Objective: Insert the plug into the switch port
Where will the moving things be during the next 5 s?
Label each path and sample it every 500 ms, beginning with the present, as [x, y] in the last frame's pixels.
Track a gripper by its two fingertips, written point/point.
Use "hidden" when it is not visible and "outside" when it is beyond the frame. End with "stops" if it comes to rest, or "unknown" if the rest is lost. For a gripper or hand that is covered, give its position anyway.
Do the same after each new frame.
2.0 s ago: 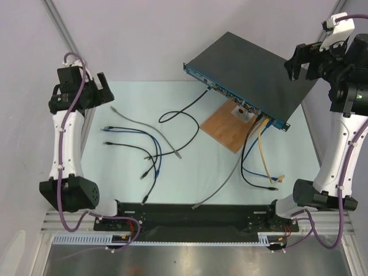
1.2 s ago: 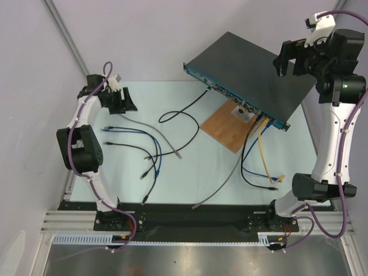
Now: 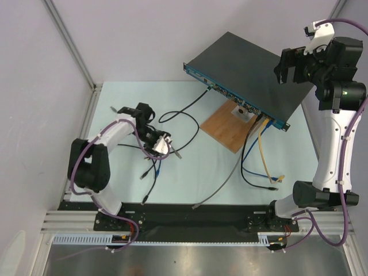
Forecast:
grey network cable: [149, 128] [149, 128] [149, 128] [155, 123] [160, 138] [186, 134] [197, 140] [202, 140] [205, 142] [207, 146] [207, 145]
robot's left gripper: [169, 146]/[163, 155] [174, 140]/[169, 147] [172, 144]/[170, 146] [175, 132]/[175, 132] [177, 107]/[177, 107] [205, 115]/[205, 115] [220, 116]/[220, 116] [224, 118]/[224, 118] [222, 117]/[228, 125] [226, 112]/[231, 119] [230, 113]/[235, 120]
robot's right gripper: [276, 69]/[302, 63] [278, 70]/[303, 65] [278, 74]/[303, 69] [275, 78]/[300, 72] [266, 71]/[281, 71] [253, 80]/[259, 84] [242, 95]/[247, 98] [243, 98]/[244, 99] [240, 102]/[240, 102] stops

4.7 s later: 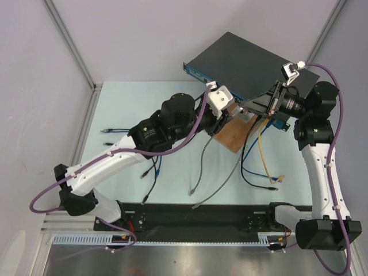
grey network cable: [206, 145] [207, 145] [208, 145] [208, 146] [208, 147] [208, 145] [207, 144] [210, 148] [214, 155] [218, 158] [221, 158]
robot's left gripper: [228, 110]/[233, 117] [231, 111]/[236, 117] [234, 111]/[239, 118] [235, 113]/[239, 118] [235, 109]/[238, 113] [234, 113]/[237, 117] [234, 113]/[237, 117] [238, 118]/[238, 118] [246, 128]/[246, 128] [249, 133]/[249, 133] [251, 127]/[251, 127]
robot's right gripper: [242, 103]/[242, 103] [242, 102]/[242, 102] [244, 101]/[244, 101] [243, 101]/[243, 101] [243, 101]/[243, 101] [243, 101]/[243, 101] [243, 101]/[243, 101] [247, 98]/[246, 105] [282, 81]/[291, 89] [303, 102]/[314, 114] [300, 111]/[303, 125]

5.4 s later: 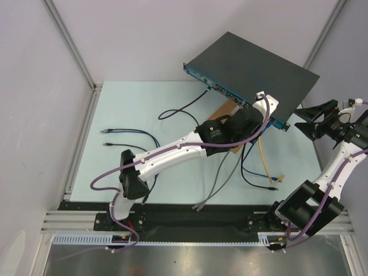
robot's right gripper: [296, 111]/[297, 123] [293, 112]/[295, 120] [292, 112]/[293, 119] stops

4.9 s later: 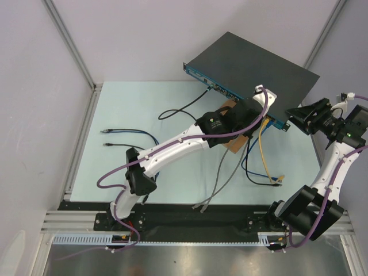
robot's left gripper: [254, 124]/[254, 124] [256, 123]/[256, 123] [256, 123]/[256, 123] [256, 121]/[256, 121] [257, 122]/[257, 122] [257, 122]/[257, 122] [256, 121]/[256, 121] [256, 121]/[256, 121] [255, 118]/[257, 120] [249, 116]/[255, 121] [245, 117]/[252, 122]
robot's right gripper: [289, 110]/[291, 118] [288, 111]/[290, 118] [289, 112]/[290, 117] [290, 112]/[291, 114] [289, 114]/[290, 124] [283, 111]/[282, 118] [282, 112]/[281, 118] stops

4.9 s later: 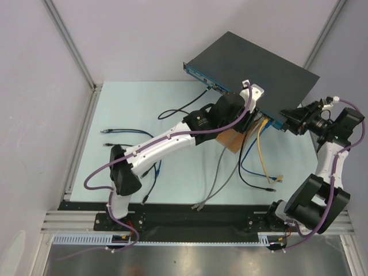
short black network cable: [145, 159] [145, 159] [145, 159] [145, 159] [145, 159] [145, 159] [145, 159] [144, 160] [142, 161] [154, 167] [184, 157]
robot's left gripper: [245, 116]/[252, 121] [250, 121]/[250, 121] [252, 121]/[252, 121] [249, 115]/[253, 119] [181, 89]/[197, 97] [131, 127]/[144, 132] [151, 170]/[142, 187] [162, 182]/[148, 194] [163, 183]/[160, 186] [176, 161]/[176, 161] [200, 124]/[200, 124]
robot's right gripper: [280, 112]/[278, 119] [280, 112]/[278, 119] [280, 112]/[278, 119] [280, 112]/[279, 119] [290, 106]/[292, 117] [303, 95]/[314, 102] [298, 100]/[310, 107] [294, 102]/[306, 108] [293, 102]/[306, 109] [293, 98]/[305, 103] [278, 98]/[285, 97]

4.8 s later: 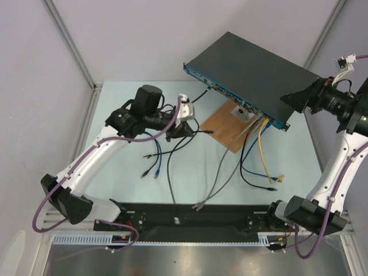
short black network cable: [174, 158] [204, 155] [202, 150] [204, 151] [205, 149] [205, 149] [205, 150] [204, 150] [204, 150] [218, 161] [233, 157]
robot's left gripper: [194, 135]/[194, 135] [216, 123]/[216, 123] [217, 119]/[217, 119] [221, 120]/[221, 120] [217, 114]/[224, 125] [223, 119]/[227, 130] [229, 119]/[232, 127] [231, 121]/[233, 125] [233, 123]/[233, 123] [251, 134]/[251, 134] [256, 131]/[256, 131]
robot's right gripper: [282, 97]/[293, 96] [261, 101]/[263, 105] [249, 106]/[250, 109] [242, 110]/[243, 110] [242, 109]/[242, 110] [242, 110]/[242, 110] [240, 112]/[240, 112] [239, 112]/[239, 113] [239, 113]/[239, 113] [270, 92]/[273, 98] [304, 101]/[308, 114]

